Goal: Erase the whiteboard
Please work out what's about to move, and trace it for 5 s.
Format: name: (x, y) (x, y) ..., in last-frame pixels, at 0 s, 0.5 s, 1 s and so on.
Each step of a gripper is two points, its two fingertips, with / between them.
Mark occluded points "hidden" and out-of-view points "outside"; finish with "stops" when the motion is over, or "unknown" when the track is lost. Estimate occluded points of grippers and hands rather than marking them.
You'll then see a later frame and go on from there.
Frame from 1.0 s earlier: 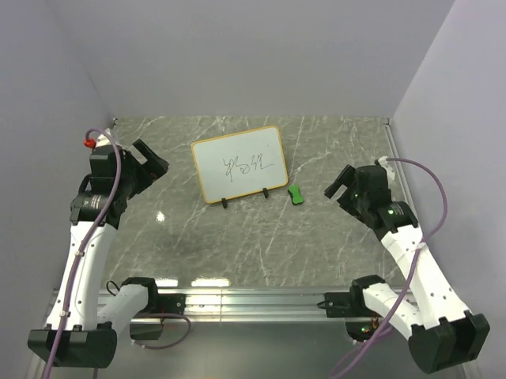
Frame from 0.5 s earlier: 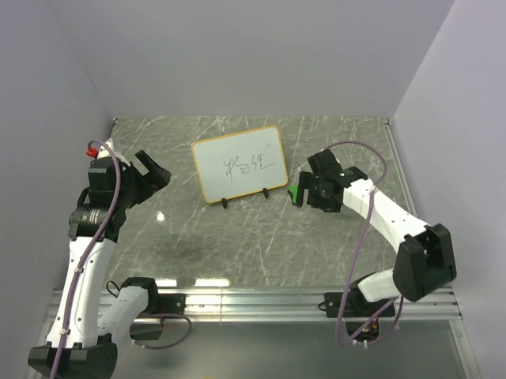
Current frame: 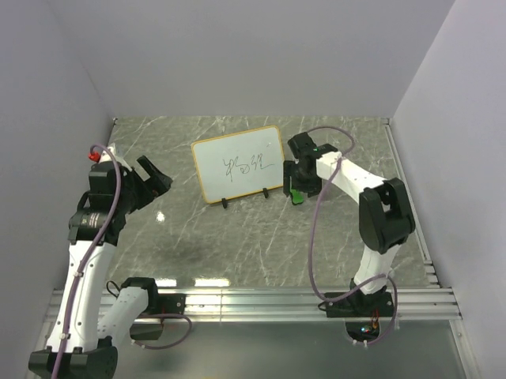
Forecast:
green eraser: (296, 194) (296, 194) (296, 194) (302, 175) (296, 177) (262, 161) (236, 167) (219, 167) (260, 161) (261, 163) (234, 181)
robot's left gripper: (146, 194)/(170, 179) (146, 190)/(170, 175) (148, 181)/(172, 167) (175, 164)/(192, 159) (188, 159)/(198, 158) (197, 159)/(202, 158) (204, 158)/(204, 158) (204, 161)/(204, 161) stops
robot's right gripper: (288, 195)/(308, 196) (288, 198)/(304, 197) (293, 198)/(299, 198) (301, 178)/(307, 178) (292, 177)/(298, 178) (258, 159)/(264, 160) (232, 169)/(238, 169) (214, 165)/(220, 165) (262, 159)/(268, 161) (258, 159)/(264, 161) (219, 183)/(224, 185)

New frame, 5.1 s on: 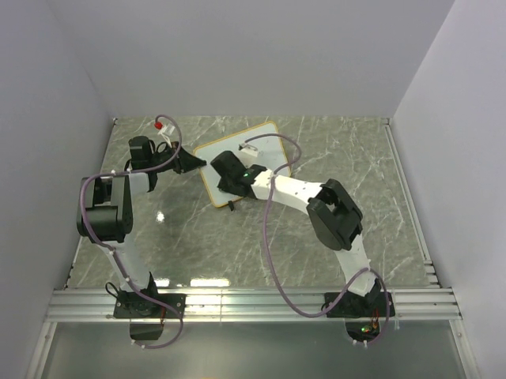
green eraser: (227, 186) (272, 167) (268, 165) (268, 164) (268, 159) (265, 150) (260, 159) (258, 182) (296, 177) (288, 176) (286, 181)
robot's left gripper: (205, 163)/(205, 163) (206, 163)/(207, 164) (206, 165)/(207, 165) (206, 165)/(207, 165) (206, 165)/(207, 165) (206, 165)/(207, 165) (206, 165)/(207, 165) (207, 164)/(207, 164) (207, 164)/(208, 164) (196, 163)/(209, 165) (149, 149)/(173, 142)
robot's right gripper: (225, 183)/(230, 185) (271, 163)/(276, 166) (244, 142)/(249, 145) (257, 150)/(262, 153) (267, 157)/(271, 161) (261, 132)/(265, 136) (255, 165)/(259, 169) (249, 178)/(253, 182) (297, 174)/(301, 178) (292, 173)/(313, 187) (299, 173)/(323, 184)

